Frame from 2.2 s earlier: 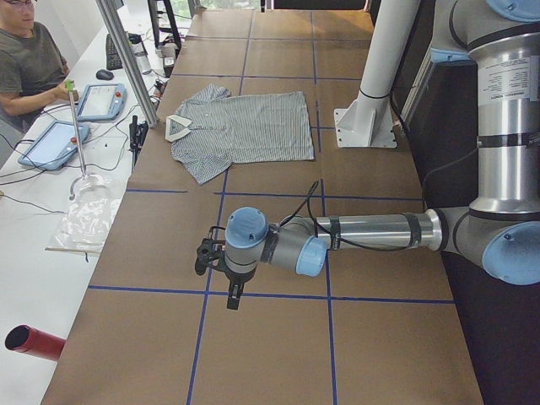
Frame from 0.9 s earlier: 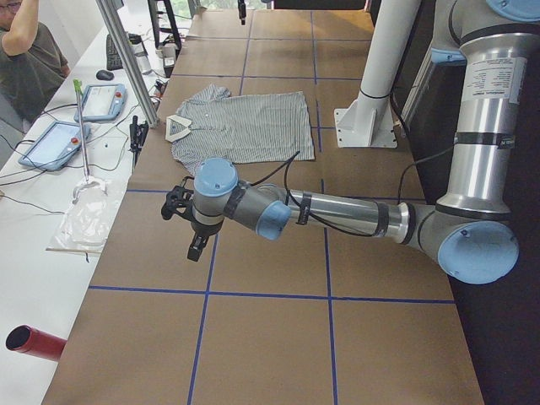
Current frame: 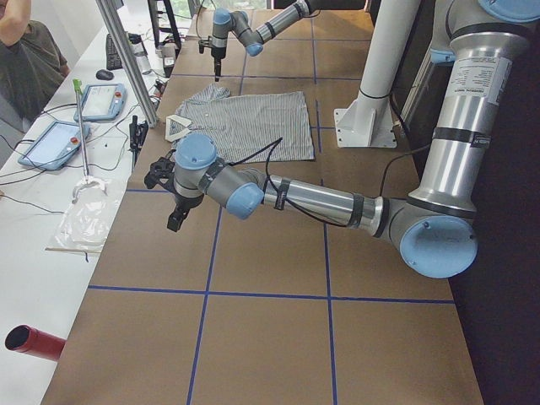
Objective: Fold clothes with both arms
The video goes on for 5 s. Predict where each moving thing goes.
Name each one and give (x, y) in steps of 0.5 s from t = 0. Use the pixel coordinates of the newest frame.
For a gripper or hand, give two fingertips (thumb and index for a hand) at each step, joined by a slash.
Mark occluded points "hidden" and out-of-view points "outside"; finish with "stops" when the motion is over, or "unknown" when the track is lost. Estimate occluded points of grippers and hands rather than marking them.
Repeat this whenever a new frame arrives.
hand on the right: outside outside outside outside outside outside outside outside outside (61, 52)/(69, 56) (74, 63)/(80, 69)
robot's left gripper: (177, 227)/(192, 203) (177, 226)/(192, 203) (177, 226)/(192, 202) (177, 226)/(193, 202) (177, 227)/(193, 203) (176, 227)/(192, 203) (177, 228)/(193, 204) (177, 230)/(193, 206) (174, 230)/(190, 206) (178, 202)/(189, 180) (199, 182)/(201, 163)
robot's right gripper: (218, 84)/(217, 76) (214, 89)/(214, 80) (215, 90)/(214, 81) (214, 91)/(214, 84) (213, 89)/(213, 88) (212, 88)/(212, 88) (212, 94)/(212, 94) (207, 108)/(206, 107) (207, 111)/(206, 105) (207, 96)/(206, 87) (219, 69)/(217, 60)

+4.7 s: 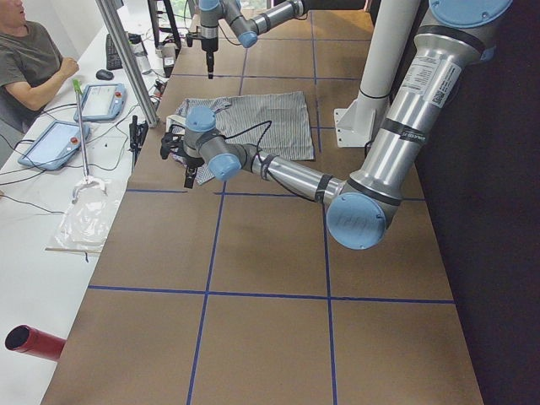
hand on the left: outside outside outside outside (72, 64)/(77, 68) (83, 46)/(90, 48) (78, 36)/(87, 35) (69, 32)/(78, 31) (56, 36)/(64, 37) (43, 33)/(47, 34) (30, 23)/(25, 17)
hand on the right: (73, 62)/(78, 68) (76, 65)/(82, 71) (80, 68)/(86, 74) (79, 69)/(85, 75) (79, 69)/(85, 75) (79, 64)/(85, 68) (67, 45)/(73, 43) (55, 35)/(63, 31) (40, 36)/(55, 32) (27, 36)/(44, 32) (16, 36)/(29, 29)
robot's left gripper: (187, 188)/(193, 167) (203, 183)/(203, 165) (206, 186)/(206, 170) (204, 190)/(204, 174) (202, 189)/(202, 176) (200, 180)/(200, 177) (196, 157)/(196, 157) (201, 142)/(201, 142) (202, 137)/(202, 137) (208, 136)/(205, 121) (227, 133)/(225, 117)
robot's right gripper: (211, 83)/(211, 74) (224, 62)/(221, 53) (226, 61)/(223, 53) (227, 63)/(224, 55) (227, 63)/(224, 55) (227, 63)/(224, 55) (228, 64)/(225, 56) (228, 64)/(225, 56) (229, 65)/(225, 56) (231, 66)/(228, 58) (257, 72)/(255, 63)

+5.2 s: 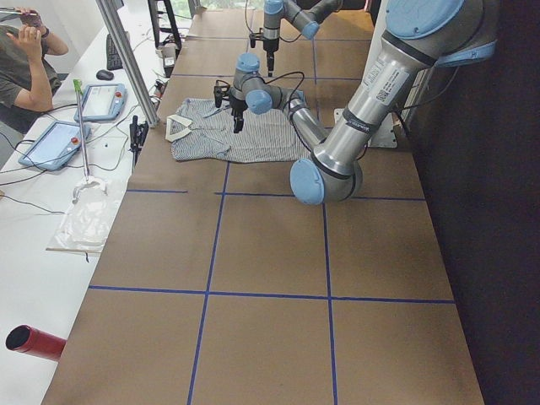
hand on the left: (25, 19)/(18, 11) (20, 15)/(12, 8) (26, 27)/(20, 21) (44, 54)/(40, 48) (84, 50)/(92, 49) (85, 51)/(94, 53) (78, 54)/(85, 58) (105, 50)/(113, 54) (108, 53)/(117, 53) (108, 57)/(116, 52) outside
hand on the right: (12, 36)/(24, 28) (12, 35)/(26, 28) (10, 34)/(25, 28) (5, 33)/(20, 27) (29, 34)/(43, 30) (37, 35)/(51, 30) (41, 36)/(55, 29) (45, 38)/(59, 35) (53, 41)/(65, 42) (61, 47)/(70, 52) (50, 68)/(53, 75)
robot's left gripper: (235, 133)/(233, 117) (252, 137)/(251, 120) (257, 136)/(255, 119) (257, 136)/(256, 119) (257, 135)/(256, 118) (257, 135)/(256, 118) (257, 135)/(256, 118) (257, 134)/(256, 117) (259, 135)/(257, 118) (293, 148)/(285, 133) (317, 155)/(307, 142)
robot's right gripper: (269, 78)/(268, 69) (295, 94)/(295, 85) (302, 98)/(302, 88) (303, 99)/(302, 90) (301, 98)/(300, 90) (300, 98)/(300, 90) (302, 99)/(301, 92) (302, 96)/(302, 96) (301, 94)/(301, 94) stops

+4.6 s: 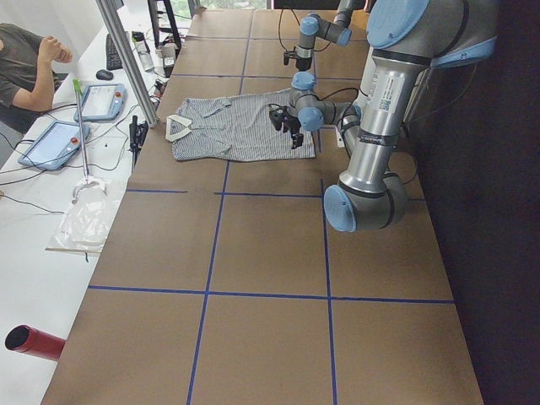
striped polo shirt: (241, 127) (241, 127) (241, 127) (241, 127) (241, 127) (247, 126) (257, 125) (267, 124) (263, 126) (256, 128) (247, 129)
hand on the right: (62, 51)/(70, 57) (47, 72)/(49, 79) (32, 93)/(28, 101) (36, 96)/(33, 105) (41, 99)/(41, 108) stops
robot's left gripper: (300, 151)/(291, 136) (318, 156)/(308, 143) (319, 160)/(309, 148) (318, 162)/(309, 151) (314, 157)/(313, 155) (315, 148)/(315, 147) (329, 134)/(328, 134) (343, 124)/(343, 124) (327, 127)/(327, 127) (294, 132)/(294, 131) (254, 135)/(254, 135)
robot's right gripper: (300, 93)/(300, 93) (300, 93)/(300, 92) (300, 92)/(300, 92) (300, 92)/(300, 92) (300, 92)/(300, 92) (301, 90)/(301, 89) (318, 85)/(318, 85) (331, 78)/(331, 78) (309, 81)/(309, 81) (278, 80)/(278, 79) (249, 81)/(250, 80)

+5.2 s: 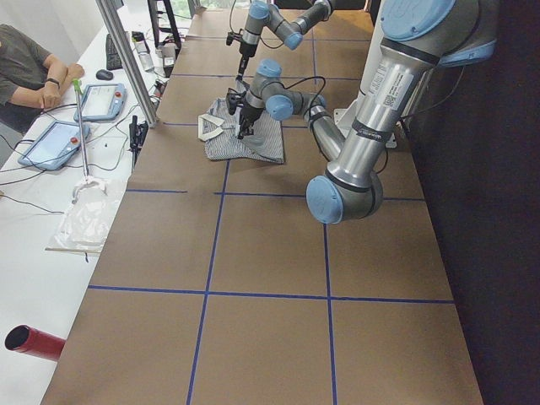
robot's left gripper: (241, 139)/(241, 139) (220, 148)/(220, 147) (216, 151)/(216, 150) (215, 149)/(215, 148) (214, 149)/(213, 146) (217, 151)/(212, 136) (221, 142)/(215, 127) stops
robot's right gripper: (240, 81)/(240, 81) (223, 88)/(223, 87) (218, 89)/(218, 89) (216, 91)/(216, 91) (216, 93)/(218, 89) (222, 93)/(227, 86) (247, 94)/(251, 87) (263, 99)/(266, 92) (265, 101)/(268, 94) (267, 99)/(267, 98) (279, 92)/(279, 91)

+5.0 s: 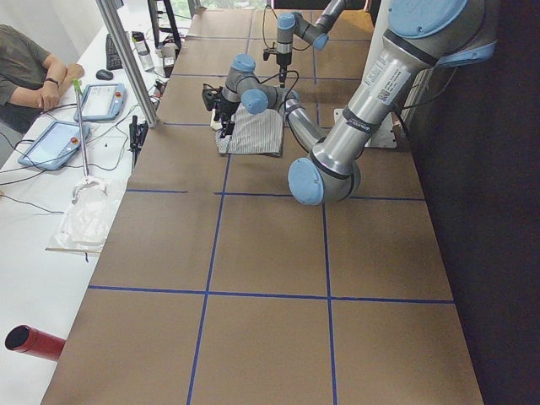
striped polo shirt: (250, 122) (265, 119) (280, 115) (289, 112) (287, 111) (285, 111) (283, 111) (283, 111) (283, 112) (281, 115) (273, 119)
hand on the left: (78, 73)/(84, 74) (78, 73)/(84, 74) (78, 73)/(84, 74) (70, 68)/(74, 69) (45, 56)/(46, 51) (19, 43)/(18, 34) (3, 35)/(0, 24) stops
hand on the right: (43, 100)/(44, 111) (43, 100)/(44, 111) (43, 100)/(44, 111) (47, 97)/(48, 106) (57, 86)/(60, 93) (68, 75)/(72, 81) (74, 68)/(80, 73) stops
robot's left gripper: (222, 139)/(217, 123) (224, 137)/(218, 121) (228, 137)/(223, 121) (266, 135)/(258, 121) (300, 141)/(288, 129) (305, 145)/(294, 134) (298, 146)/(288, 136) (297, 147)/(288, 138) (292, 143)/(292, 143) (277, 144)/(277, 144) (247, 144)/(247, 144)
robot's right gripper: (281, 91)/(281, 91) (318, 88)/(318, 87) (338, 87)/(338, 86) (323, 82)/(324, 77) (306, 76)/(309, 72) stops

